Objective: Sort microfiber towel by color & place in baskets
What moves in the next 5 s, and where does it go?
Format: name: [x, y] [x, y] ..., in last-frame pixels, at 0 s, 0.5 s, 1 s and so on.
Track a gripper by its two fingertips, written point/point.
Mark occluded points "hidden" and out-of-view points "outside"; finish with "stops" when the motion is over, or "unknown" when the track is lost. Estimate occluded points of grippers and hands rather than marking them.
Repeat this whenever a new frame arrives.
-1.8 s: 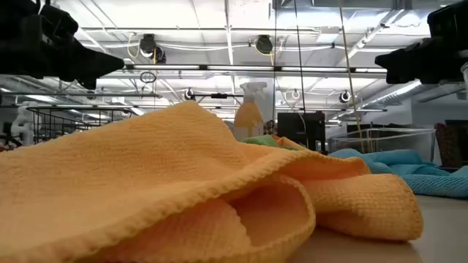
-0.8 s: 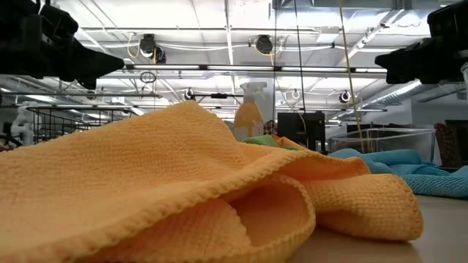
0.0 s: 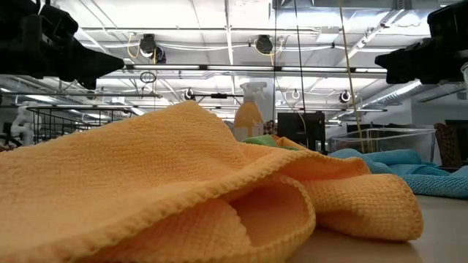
robot's left gripper: [122, 66]/[121, 64] [122, 66]/[121, 64] [122, 66]/[121, 64] [122, 66]/[121, 64] [122, 67]/[121, 65] [124, 68]/[123, 66] [125, 68]/[124, 67] [123, 57]/[123, 55] outside [142, 14]/[139, 8] [154, 49]/[149, 44]
robot's right gripper: [376, 61]/[376, 61] [376, 61]/[376, 61] [376, 61]/[376, 61] [376, 58]/[376, 58] [373, 36]/[373, 36] outside outside outside [291, 27]/[291, 27] [307, 79]/[307, 79] [339, 97]/[339, 98]

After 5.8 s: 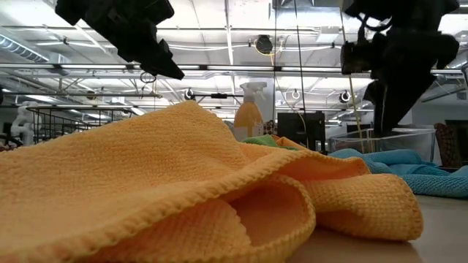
blue microfiber towel: [407, 172] [407, 172] [399, 169] [344, 126] [274, 40] [258, 18] [257, 15] [249, 18] [245, 20] [231, 24] [221, 27]
robot's left gripper: [183, 77]/[179, 73] [190, 77]/[187, 73] [191, 71]/[186, 66] [211, 34]/[208, 28] [223, 9]/outside [240, 8]/outside outside outside outside outside [219, 13]/[219, 12]
robot's right gripper: [383, 132]/[376, 138] [397, 183]/[385, 178] [371, 186]/[370, 186] [320, 102]/[320, 103] outside outside outside outside outside [253, 7]/[256, 19] outside

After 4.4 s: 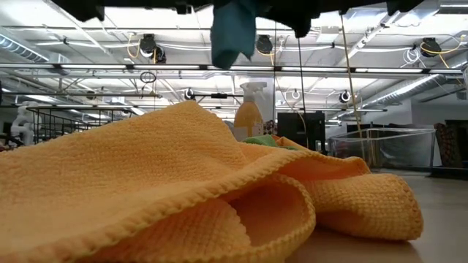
blue microfiber towel: [234, 23] [221, 28] [223, 22] [229, 19] [230, 25] [236, 26] [289, 33] [335, 60] [356, 101] [373, 120] [374, 137]
robot's left gripper: outside [220, 6]/[220, 6] outside outside outside [222, 24]/[223, 7] [209, 39]/[211, 25] [208, 47]/[210, 36] stops
robot's right gripper: [251, 1]/[253, 12] outside/[262, 5] outside outside outside outside [288, 3]/[288, 3] [331, 54]/[332, 54] [347, 92]/[347, 92] [368, 109]/[369, 109] [364, 127]/[365, 126]

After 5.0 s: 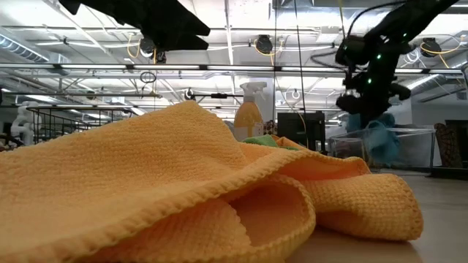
blue microfiber towel: [374, 137] [375, 152] [374, 156] stops
blue microfiber towel: hidden hidden hidden hidden hidden hidden hidden hidden [183, 79] [182, 75] [187, 68]
robot's left gripper: [207, 46]/[208, 33] [207, 46]/[208, 33] [206, 49]/[206, 37] [181, 87]/[180, 79] [162, 122]/[154, 121] [172, 160]/[168, 169] [175, 174]/[175, 175] [193, 114]/[193, 114] [206, 45]/[206, 44] [205, 34]/[204, 33] [205, 23]/[205, 21]
robot's right gripper: [364, 127]/[365, 126] [364, 146]/[370, 144] [358, 126]/[372, 125] [338, 89]/[348, 93] [310, 45]/[313, 56] [294, 38]/[293, 49] [291, 43]/[290, 55] [278, 43]/[281, 56] [223, 30]/[236, 51] [206, 36]/[227, 60] [193, 42]/[206, 59]

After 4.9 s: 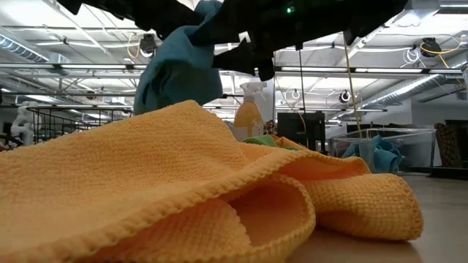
blue microfiber towel: [181, 69] [208, 67] [234, 66] [285, 52] [332, 58] [360, 95] [366, 124] [371, 136] [367, 136] [366, 139] [366, 142]
robot's left gripper: [205, 25]/[204, 24] [205, 23]/[204, 22] [203, 46]/[199, 36] [201, 54]/[200, 47] [201, 54]/[200, 47] [201, 54]/[200, 47] [201, 54]/[200, 48] [198, 60]/[196, 54] stops
robot's right gripper: [193, 41]/[208, 62] [197, 47]/[198, 48] [235, 45]/[235, 45] [293, 28]/[294, 28] [336, 43]/[336, 43] [364, 74]/[364, 74] [377, 108]/[377, 108] [381, 128]/[381, 128] [374, 114]/[387, 111] [364, 117]/[369, 115] [372, 145]/[372, 144]

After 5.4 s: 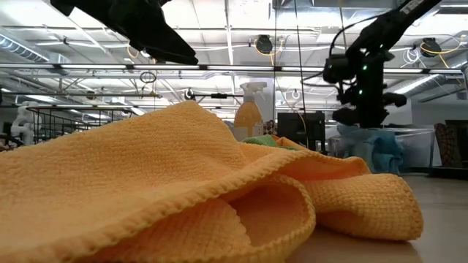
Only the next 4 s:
green microfiber towel: hidden hidden hidden hidden hidden hidden hidden [35, 140] [97, 107]
robot's left gripper: [197, 62]/[194, 56] [197, 62]/[194, 56] [208, 78]/[208, 74] [163, 108]/[152, 104] outside outside outside outside [136, 58]/[135, 58]
robot's right gripper: [368, 139]/[369, 138] [356, 106]/[360, 107] [315, 72]/[317, 75] [292, 75]/[293, 78] [280, 89]/[281, 91] [275, 79]/[276, 82] [274, 75]/[274, 78] [274, 74]/[274, 78] [248, 48]/[249, 54]

